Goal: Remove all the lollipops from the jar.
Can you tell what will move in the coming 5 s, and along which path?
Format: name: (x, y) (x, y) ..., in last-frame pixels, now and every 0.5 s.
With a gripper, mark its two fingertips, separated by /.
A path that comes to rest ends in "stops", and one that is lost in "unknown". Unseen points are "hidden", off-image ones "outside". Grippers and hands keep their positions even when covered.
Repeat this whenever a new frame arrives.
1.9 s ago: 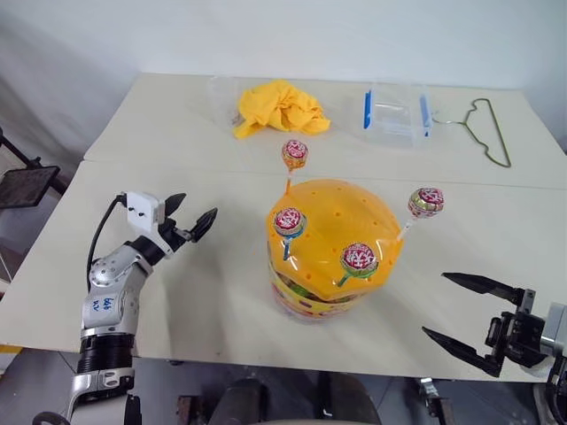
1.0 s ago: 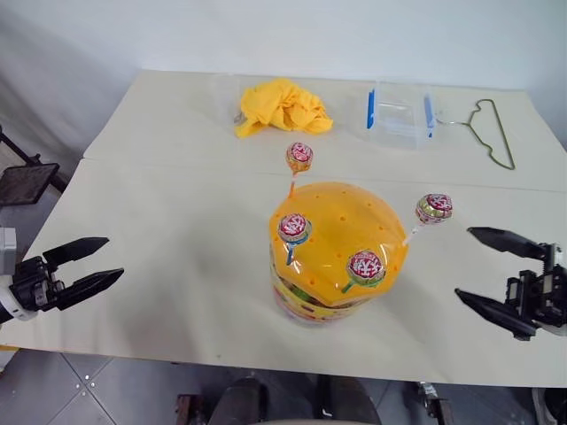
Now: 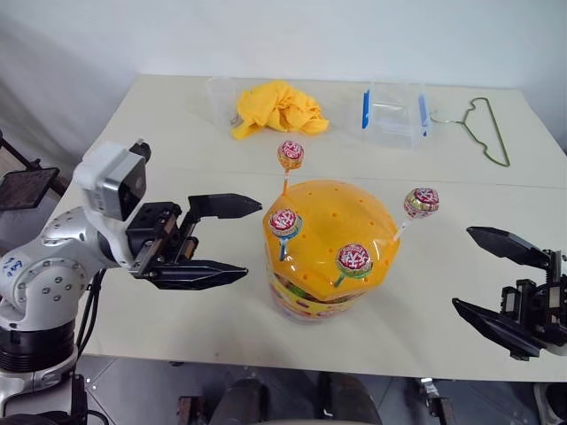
blue-stick lollipop: (284, 228) (288, 227) (258, 169) (156, 234) (144, 271) (155, 275) (153, 278) stops
orange-stick lollipop: (290, 160) (293, 160) (292, 159) (300, 160) (288, 160) (297, 160) (295, 160) (282, 91) (156, 145) (75, 249) (102, 259)
white-stick lollipop: (419, 206) (422, 206) (423, 206) (432, 211) (418, 208) (428, 210) stops
green-stick lollipop: (353, 263) (356, 262) (354, 258) (365, 266) (352, 264) (361, 266) (359, 263) (360, 259) (358, 260) (363, 263) (358, 261)
left gripper: (262, 207)/(248, 271) (284, 231)/(284, 250) (266, 181)/(269, 188) (161, 240)/(163, 243) (128, 268)/(137, 272) (140, 192)/(148, 219) (260, 145)/(257, 184) (281, 100)/(281, 116) (160, 159)/(162, 162) (74, 254)/(79, 259) (85, 263)/(97, 275)
right gripper: (467, 228)/(452, 299) (470, 226)/(453, 294) (480, 217)/(459, 282) (461, 224)/(449, 302) (456, 239)/(449, 316) (517, 191)/(500, 268) (521, 172)/(504, 254) (517, 185)/(499, 262) (478, 204)/(469, 281) (454, 215)/(449, 288) (465, 209)/(456, 266)

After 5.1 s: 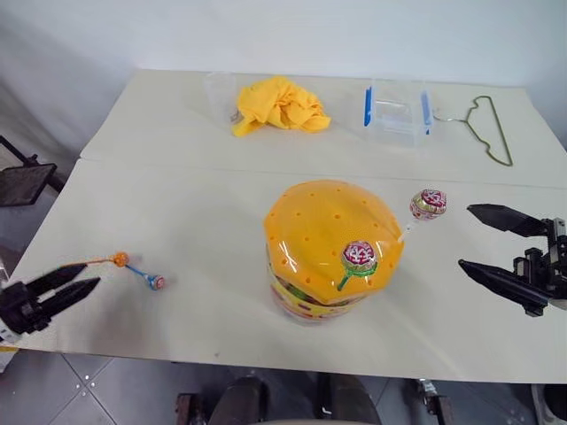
orange-stick lollipop: (107, 261) hidden hidden (100, 273) (100, 272) (101, 271) stops
white-stick lollipop: (425, 208) (408, 205) (415, 204) (420, 205) (423, 212) (428, 221) (435, 223) (459, 219) (518, 223) (502, 278) (494, 291)
green-stick lollipop: (357, 260) (342, 259) (347, 264) (350, 265) (346, 266) (343, 268) (347, 271) (353, 267) (366, 266) stops
candy jar with orange lid: (330, 248) (318, 246) (323, 247) (326, 247) (328, 249) (330, 252) (332, 253) (335, 250) stops
left gripper: (88, 265)/(101, 278) (174, 222)/(179, 255) (203, 212)/(200, 251) (201, 212)/(195, 253) (200, 211)/(191, 247) (203, 208)/(192, 241) (208, 210)/(194, 243) (211, 213)/(196, 249) (211, 219)/(200, 257) (217, 233)/(206, 271) (214, 221)/(203, 257)
right gripper: (467, 207)/(458, 261) (431, 189)/(422, 241) (396, 192)/(392, 216) (421, 220)/(420, 224) (417, 228)/(413, 251) (421, 226)/(411, 265) (412, 227)/(403, 260) (424, 228)/(423, 237) (501, 233)/(502, 236) (509, 282)/(491, 293) (466, 216)/(459, 267)

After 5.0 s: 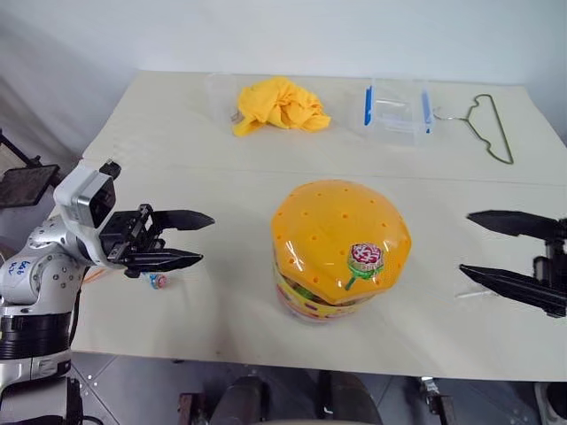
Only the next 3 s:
green-stick lollipop: (364, 263) (364, 263) (372, 270) (445, 235) (535, 214) (534, 271) (520, 284)
left gripper: (214, 221)/(203, 257) (220, 225)/(208, 260) (229, 231)/(214, 270) (233, 230)/(219, 271) (234, 224)/(223, 267) (225, 206)/(215, 251) (212, 212)/(208, 246)
right gripper: (466, 216)/(459, 267) (372, 230)/(375, 294) (348, 268)/(349, 287) (422, 247)/(422, 254) (523, 228)/(523, 231) (534, 273)/(528, 281) (533, 250)/(505, 280)

